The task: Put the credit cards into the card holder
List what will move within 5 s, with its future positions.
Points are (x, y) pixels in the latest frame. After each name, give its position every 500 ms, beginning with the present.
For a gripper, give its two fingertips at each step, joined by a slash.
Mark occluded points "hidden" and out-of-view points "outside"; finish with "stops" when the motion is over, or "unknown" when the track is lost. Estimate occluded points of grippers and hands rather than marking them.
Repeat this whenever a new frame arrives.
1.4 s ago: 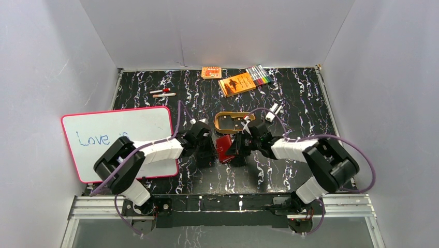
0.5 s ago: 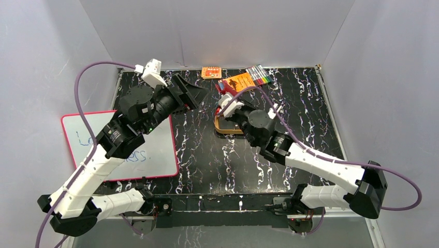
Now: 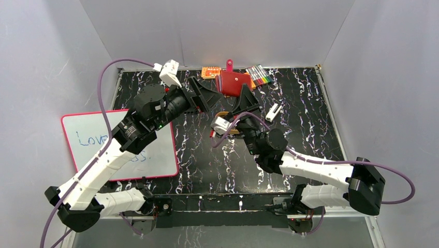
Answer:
red leather card holder: (233, 84) (230, 84) (228, 85) (209, 84) (188, 98) (206, 133) (213, 143) (214, 140) (215, 138) (217, 136) (216, 132)
robot's left gripper: (206, 97)/(222, 94) (215, 91)/(228, 89) (228, 90)/(233, 90) (211, 88)/(214, 87) (180, 99)/(183, 100) (203, 136)/(204, 140) (209, 145)/(209, 149) (212, 141)/(212, 146) (211, 140)/(211, 144) (216, 138)/(216, 142) (217, 135)/(216, 145)
robot's right gripper: (241, 85)/(242, 84) (240, 85)/(241, 84) (236, 87)/(237, 86) (213, 113)/(221, 98) (222, 125)/(235, 107) (228, 140)/(229, 121) (230, 147)/(225, 129) (233, 147)/(228, 127) (231, 145)/(226, 125) (227, 139)/(224, 130) (224, 136)/(224, 136)

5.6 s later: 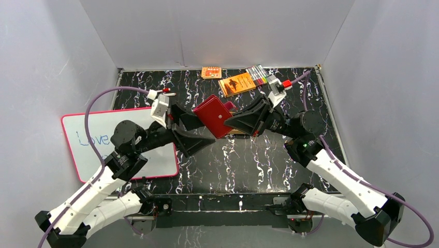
red leather card holder: (214, 116) (217, 108) (219, 106) (217, 107) (206, 115) (208, 120) (207, 120) (207, 121) (206, 121) (207, 120) (209, 113)
robot's left gripper: (212, 120)/(215, 138) (217, 106)/(220, 113) (220, 107)/(221, 110) (218, 108)/(219, 109) (205, 118)/(206, 119) (208, 123)/(210, 124) (208, 123)/(209, 125) (207, 123)/(209, 125) (207, 123)/(209, 125) (206, 123)/(208, 125) (207, 117)/(209, 118)
robot's right gripper: (224, 119)/(224, 118) (224, 112)/(224, 112) (226, 109)/(226, 109) (225, 114)/(227, 110) (248, 116)/(254, 107) (232, 115)/(237, 110) (231, 115)/(235, 111) (231, 115)/(232, 113) stops

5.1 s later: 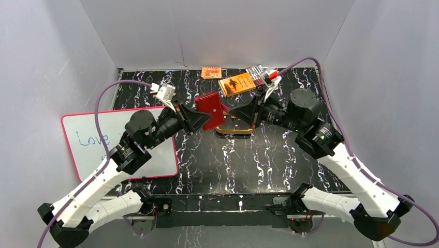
robot's right gripper: (229, 110)/(229, 110) (226, 107)/(226, 107) (222, 107)/(222, 107) (221, 109)/(221, 109) (222, 110)/(222, 110) (221, 112)/(221, 112) (220, 113)/(220, 113) stops

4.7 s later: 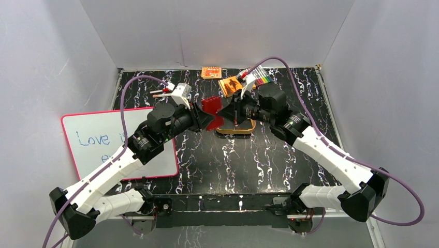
red leather card holder: (213, 113) (213, 113) (213, 112) (214, 111) (215, 110) (216, 111) (217, 117) (218, 132) (220, 149) (221, 151) (222, 146)
robot's left gripper: (212, 116)/(215, 116) (213, 116)/(215, 117) (214, 116)/(217, 117) (216, 115)/(218, 115) (217, 114)/(219, 115) (218, 114)/(220, 115) (218, 120)/(220, 121) (216, 132)/(218, 135) (219, 152)/(218, 155) (220, 154)/(220, 157) (220, 147)/(220, 157)
robot's right gripper: (217, 113)/(217, 113) (217, 113)/(217, 113) (217, 112)/(217, 112) (217, 111)/(217, 111) (218, 111)/(218, 111) (218, 111)/(218, 111) (211, 124)/(218, 116) (240, 132)/(246, 117) (227, 145)/(228, 130) (221, 145)/(221, 136) (220, 140)/(220, 140)

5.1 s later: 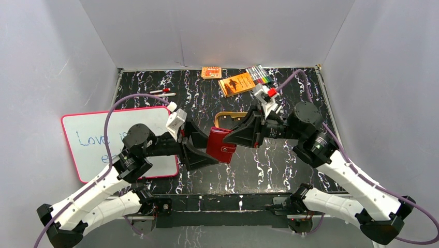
red leather card holder: (222, 145) (224, 143) (224, 143) (224, 142) (218, 134) (216, 130) (217, 127) (219, 127) (226, 123) (235, 155) (228, 156)
robot's left gripper: (220, 145)/(219, 160) (219, 144)/(219, 157) (221, 146)/(221, 149) (220, 146)/(220, 148) (215, 138)/(217, 139) (213, 135)/(214, 136) (216, 132)/(217, 133) (218, 132)/(218, 133) (208, 128)/(217, 133) (190, 117)/(206, 120) (192, 125)/(209, 128)
robot's right gripper: (222, 137)/(222, 136) (225, 135)/(225, 134) (225, 135)/(225, 134) (224, 137)/(225, 132) (236, 136)/(243, 124) (231, 148)/(235, 134) (225, 142)/(227, 132) (221, 137)/(222, 132) (226, 133)/(226, 133) (236, 163)/(236, 163) (229, 161)/(229, 161)

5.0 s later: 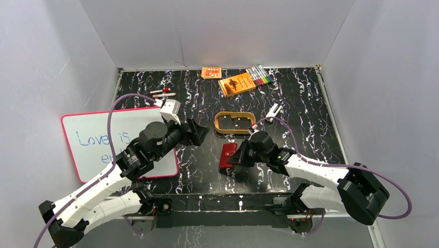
robot's left gripper: (192, 125)/(209, 128) (192, 127)/(209, 131) (192, 128)/(209, 131) (192, 129)/(209, 132) (192, 130)/(209, 133) (192, 131)/(209, 134) (196, 133)/(215, 135) (191, 125)/(212, 124) (184, 72)/(208, 72) (154, 71)/(179, 70) (156, 81)/(181, 80)
robot's right gripper: (229, 161)/(229, 161) (231, 165)/(231, 165) (232, 161)/(232, 161) (228, 158)/(232, 160) (230, 158)/(236, 162) (236, 160)/(243, 164) (253, 145)/(264, 148) (269, 73)/(288, 76) (224, 54)/(252, 48) (264, 67)/(291, 66) (279, 78)/(306, 76)

